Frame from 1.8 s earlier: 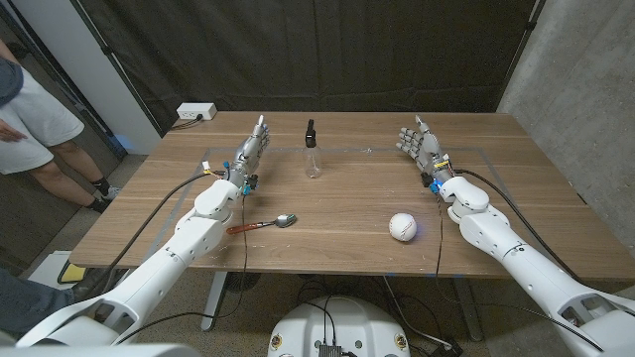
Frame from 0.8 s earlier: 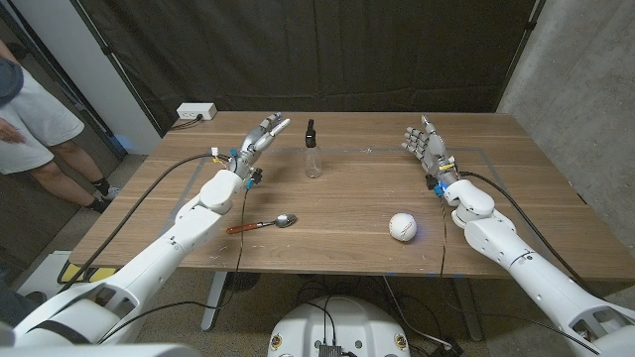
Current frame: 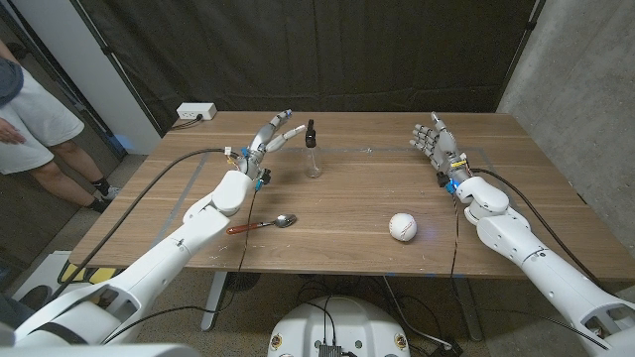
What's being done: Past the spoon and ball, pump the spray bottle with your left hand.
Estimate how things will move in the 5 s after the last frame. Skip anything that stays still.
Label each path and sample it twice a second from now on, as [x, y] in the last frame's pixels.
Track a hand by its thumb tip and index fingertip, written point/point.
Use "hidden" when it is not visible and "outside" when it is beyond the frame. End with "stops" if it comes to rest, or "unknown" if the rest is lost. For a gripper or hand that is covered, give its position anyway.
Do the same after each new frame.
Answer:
left robot hand: [304, 127]/[290, 111] [309, 137]/[291, 117] [310, 145]/[291, 121] [312, 150]/[294, 125] [318, 150]/[300, 126] [325, 150]/[306, 127] [329, 149]/[313, 126] [330, 148]/[316, 125] [331, 147]/[318, 126] stops
right robot hand: [433, 113]/[416, 126] [434, 115]/[417, 128] [437, 120]/[420, 132] [439, 123]/[422, 134] [439, 124]/[423, 135] [440, 125]/[423, 136] [440, 127]/[423, 137] stops

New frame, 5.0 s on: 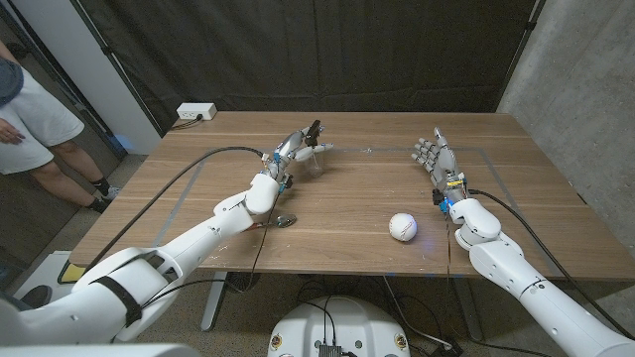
left robot hand: [332, 146]/[322, 128] [331, 144]/[323, 129] [332, 143]/[325, 129] [333, 140]/[327, 129] [334, 139]/[329, 131] [335, 139]/[330, 132] [335, 137]/[330, 130] [334, 133]/[329, 127] stops

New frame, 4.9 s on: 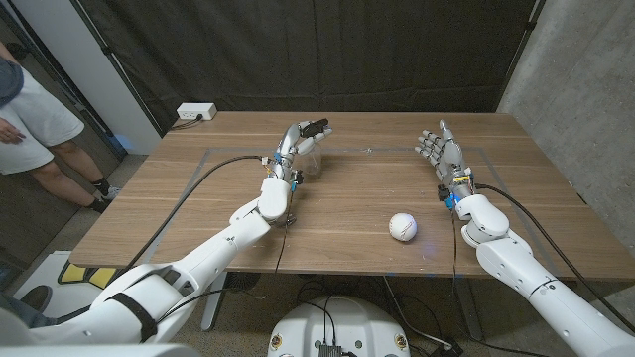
left robot hand: [331, 130]/[326, 126] [331, 131]/[325, 127] [330, 131]/[323, 127] [329, 130]/[321, 126] [327, 128]/[319, 124] [327, 129]/[320, 125] [326, 130]/[321, 125] [321, 132]/[316, 125] [316, 129]/[310, 122] [306, 118]/[301, 113] [289, 109]/[287, 112]

